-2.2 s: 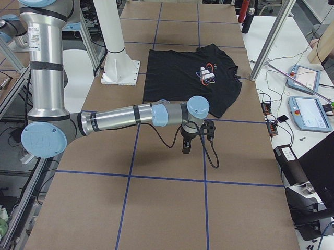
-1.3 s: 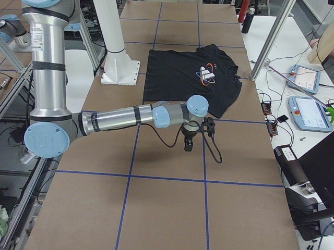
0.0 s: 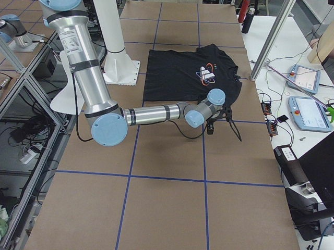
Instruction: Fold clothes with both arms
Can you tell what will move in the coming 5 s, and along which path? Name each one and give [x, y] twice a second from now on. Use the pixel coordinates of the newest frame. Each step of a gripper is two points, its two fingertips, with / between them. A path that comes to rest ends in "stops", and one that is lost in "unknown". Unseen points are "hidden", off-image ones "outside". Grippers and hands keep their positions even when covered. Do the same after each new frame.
robot's left gripper: outside outside outside/[192, 1] outside/[191, 1] outside/[191, 1] outside/[191, 1] outside/[191, 1] outside/[191, 1] outside/[191, 1] outside/[192, 2] [204, 9]/[200, 11]
robot's right gripper: [207, 119]/[208, 132] [208, 114]/[209, 127] [212, 111]/[213, 122] [219, 110]/[218, 121] [219, 112]/[219, 121] [218, 114]/[218, 120] [219, 114]/[219, 114] [221, 93]/[221, 93] [218, 82]/[218, 82] [216, 78]/[215, 80] [206, 73]/[203, 84]

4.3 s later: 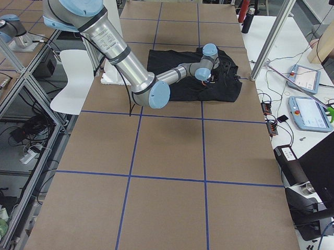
robot's left gripper: outside/[191, 1] [201, 5]/[198, 8] [209, 21]/[206, 23] [208, 35]/[206, 37] [209, 41]/[209, 43] [212, 41]/[212, 43] [212, 43]/[212, 45] [211, 44]/[211, 46] [212, 45]/[212, 45] [214, 44]/[214, 44] [215, 48]/[215, 48]
robot's right gripper: [217, 80]/[216, 81] [211, 75]/[208, 82] [197, 72]/[194, 84] [193, 70]/[190, 83] [192, 71]/[189, 83] [192, 71]/[188, 83] stops

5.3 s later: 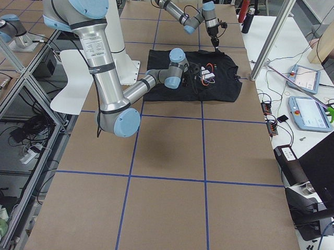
robot's left gripper: [216, 52]/[216, 52] [215, 56]/[215, 56] [208, 51]/[211, 51] [204, 47]/[207, 47] [201, 43]/[203, 43] [199, 42]/[202, 41] [199, 42]/[201, 41] [199, 42]/[201, 41] [199, 41]/[201, 40] [189, 37]/[192, 37] [173, 35]/[175, 36]
robot's right gripper: [190, 73]/[187, 85] [190, 74]/[187, 85] [187, 78]/[182, 89] [171, 85]/[163, 94] [158, 88]/[150, 95] [153, 92]/[145, 99] [149, 94]/[142, 100] [148, 96]/[142, 101] [144, 99]/[144, 99] [142, 96]/[142, 96] [139, 95]/[138, 95]

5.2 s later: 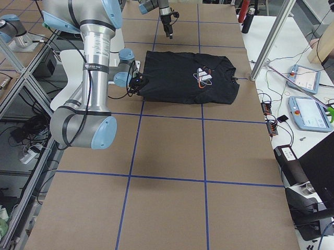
robot's left gripper: [168, 38]/[171, 39] [154, 46]/[158, 48] [148, 49]/[152, 52] [147, 50]/[150, 53] [147, 52]/[149, 53] [146, 52]/[148, 53] [147, 52]/[147, 52] [145, 46]/[145, 47] [142, 39]/[142, 39] [146, 32]/[146, 32] [160, 28]/[160, 28]
robot's right gripper: [138, 95]/[138, 95] [138, 95]/[138, 95] [138, 95]/[138, 95] [139, 95]/[138, 95] [139, 95]/[139, 95] [139, 94]/[139, 95] [139, 94]/[139, 94] [139, 93]/[139, 93] [135, 88]/[135, 88] [140, 84]/[140, 84] [155, 83]/[155, 83]

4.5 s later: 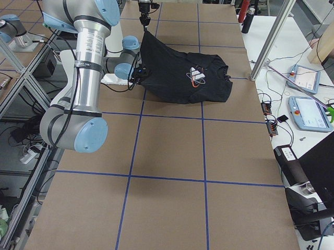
black printed T-shirt: [183, 74] [190, 75] [196, 76] [199, 76] [202, 76] [204, 76] stops
robot's left gripper: [146, 32]/[146, 32] [160, 28]/[160, 28] [179, 31]/[179, 31] [190, 32]/[190, 32] [200, 35]/[201, 35] [205, 37]/[205, 37] [208, 39]/[208, 39] [211, 40]/[211, 41] [215, 40]/[215, 40] [217, 37]/[219, 38] [217, 36]/[219, 37]
robot's right gripper: [140, 84]/[139, 84] [154, 83]/[154, 83] [174, 82]/[174, 82] [189, 86]/[189, 86] [203, 88]/[203, 88] [216, 89]/[216, 90] [222, 92]/[222, 92] [224, 93]/[224, 93] [227, 91]/[224, 93] [226, 84]/[218, 91] [202, 87]/[193, 95]

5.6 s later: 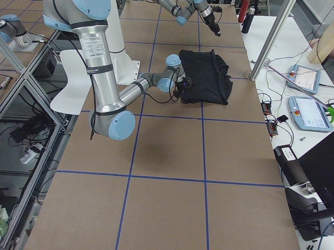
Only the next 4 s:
black printed T-shirt: [205, 78] [205, 78] [205, 78] [202, 79] [199, 82] [183, 84] [172, 85] stops
robot's left gripper: [217, 36]/[219, 36] [217, 36]/[219, 36] [217, 36]/[219, 36] [217, 36]/[219, 36] [217, 36]/[219, 36] [216, 36]/[218, 36] [212, 36]/[215, 36] [196, 40]/[199, 41] [182, 50]/[185, 52]
robot's right gripper: [191, 92]/[182, 99] [190, 94]/[182, 102] [188, 98]/[184, 101] [186, 98]/[185, 99] [176, 95]/[176, 96] [149, 87]/[149, 88] [129, 82]/[126, 85] [146, 77]/[138, 85] [176, 77]/[167, 86]

